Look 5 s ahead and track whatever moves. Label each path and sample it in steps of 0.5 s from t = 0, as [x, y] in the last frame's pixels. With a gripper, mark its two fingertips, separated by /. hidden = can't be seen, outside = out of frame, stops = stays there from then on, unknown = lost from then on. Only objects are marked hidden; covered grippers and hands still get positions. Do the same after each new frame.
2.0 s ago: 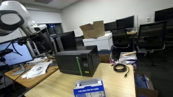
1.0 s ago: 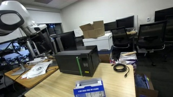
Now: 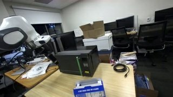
black microwave door: [69, 64] [69, 64] [69, 64] [69, 64] [69, 64] [69, 64] [69, 64] [69, 64] [69, 64] [69, 65] [65, 68]
black robot gripper: [58, 64]/[52, 63] [66, 66]/[60, 64] [72, 61]/[66, 61] [82, 61]/[74, 60] [87, 66]/[78, 65] [86, 67]/[77, 66] [83, 68]/[75, 67] [81, 67]/[76, 66] [80, 65]/[77, 65] [77, 65]/[76, 65] [68, 73]/[67, 73]

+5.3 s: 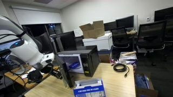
black robot gripper: [62, 78]/[61, 78] [53, 87]/[51, 87] [53, 90]/[51, 89] [54, 90]/[52, 89] [53, 94]/[50, 93] [54, 95]/[47, 93] [59, 96]/[51, 93] [58, 96]/[50, 95] [56, 96]/[48, 96] [53, 96]/[45, 96] [52, 96]/[44, 96]

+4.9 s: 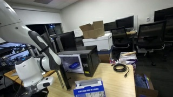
black robot gripper: [51, 96]/[43, 96] [58, 96]/[50, 96] [60, 96]/[52, 96] [59, 96]/[51, 94] [59, 95]/[50, 92] [57, 96]/[48, 94] [55, 96]/[47, 96] [56, 96]/[47, 96] [60, 95]/[48, 96] [66, 90]/[54, 96] [68, 85]/[56, 93]

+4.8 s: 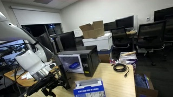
black robot gripper: [68, 89]/[55, 96] [69, 84]/[56, 93] [66, 92]/[54, 96] [63, 96]/[51, 96] [61, 96]/[49, 96] [60, 96]/[48, 96] [62, 96]/[50, 96] [69, 88]/[57, 88] [77, 75]/[66, 76] [77, 67]/[68, 69] [75, 62]/[66, 64]

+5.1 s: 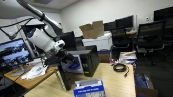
black microwave door: [61, 72] [48, 77] [45, 77] stops
black robot gripper: [75, 61]/[66, 64] [67, 72]/[58, 74] [67, 76]/[57, 78] [62, 84]/[51, 88] [63, 89]/[51, 93] [66, 92]/[54, 96] [70, 85]/[59, 89] [73, 77]/[63, 77] [72, 67]/[64, 67] [73, 68]/[65, 67] [74, 68]/[66, 66]

